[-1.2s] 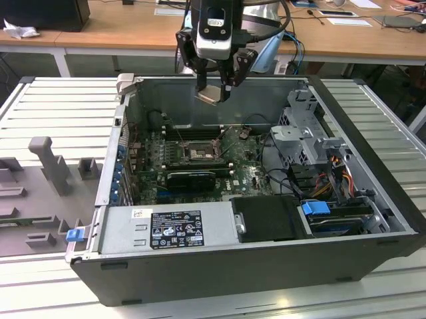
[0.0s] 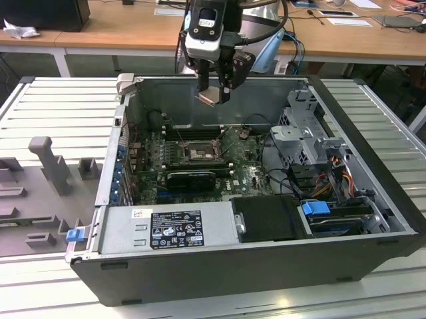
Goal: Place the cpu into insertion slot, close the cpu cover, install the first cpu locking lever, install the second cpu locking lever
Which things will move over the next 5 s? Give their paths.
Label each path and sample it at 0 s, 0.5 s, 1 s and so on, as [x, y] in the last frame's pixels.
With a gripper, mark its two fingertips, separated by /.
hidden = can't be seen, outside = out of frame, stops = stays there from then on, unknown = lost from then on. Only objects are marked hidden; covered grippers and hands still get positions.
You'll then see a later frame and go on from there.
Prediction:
silver CPU chip: [212, 96] [212, 96] [212, 96] [212, 96] [213, 96] [214, 97] [214, 98] [215, 99] [216, 100] [215, 103] [215, 105]
gripper: [223, 102]/[205, 92] [222, 103]/[206, 92] [222, 103]/[207, 92] [222, 104]/[208, 92] [222, 105]/[209, 93] [222, 106]/[210, 93] [221, 107]/[212, 93] [221, 108]/[213, 94] [220, 109]/[214, 95] [219, 111]/[215, 97] [218, 112]/[216, 98]

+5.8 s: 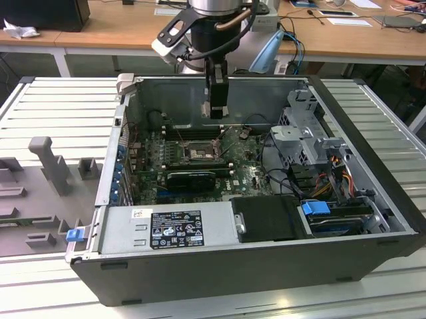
silver CPU chip: [215, 109] [214, 114] [213, 118] [212, 121] [211, 125] [210, 129] [209, 133] [209, 137] [208, 140] [207, 143] [205, 146]
gripper: [216, 119]/[214, 105] [215, 125]/[213, 110] [214, 127]/[212, 113] [213, 130]/[212, 116] [212, 133]/[210, 119] [211, 137]/[209, 123] [211, 140]/[208, 126] [210, 146]/[208, 132] [210, 149]/[208, 135] [209, 153]/[206, 139] [206, 154]/[204, 140]

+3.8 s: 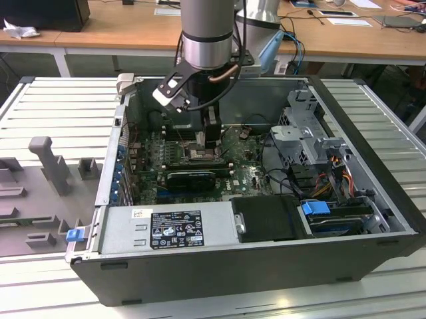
silver CPU chip: [208, 139] [207, 142] [206, 145] [204, 147] [202, 149] stops
gripper: [210, 148]/[208, 134] [210, 151]/[207, 137] [207, 154]/[205, 140] [205, 156]/[203, 142] [204, 158]/[202, 144] stops

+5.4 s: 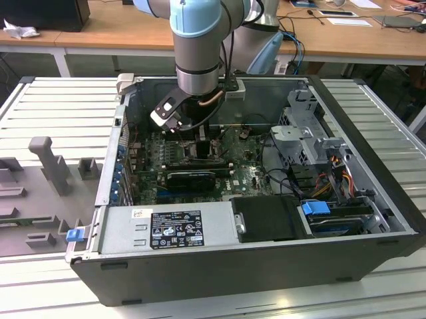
gripper: [202, 160]/[200, 145] [202, 160]/[200, 144] [202, 158]/[201, 142] [202, 156]/[201, 141] [202, 152]/[201, 145] [202, 147]/[202, 147] [202, 147]/[202, 146] [202, 146]/[202, 146] [203, 145]/[203, 145] [203, 143]/[203, 143] [204, 139]/[204, 139]

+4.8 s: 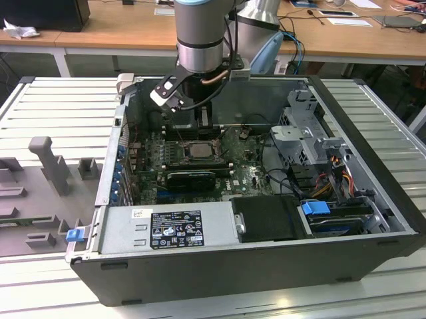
gripper: [204, 140]/[204, 140] [205, 139]/[205, 139] [205, 136]/[205, 136] [208, 134]/[208, 134] [211, 133]/[211, 133] [218, 132]/[218, 132] [226, 130]/[226, 130] [236, 130]/[236, 130] [244, 130]/[244, 130] [246, 133]/[246, 133] [243, 135]/[243, 135]

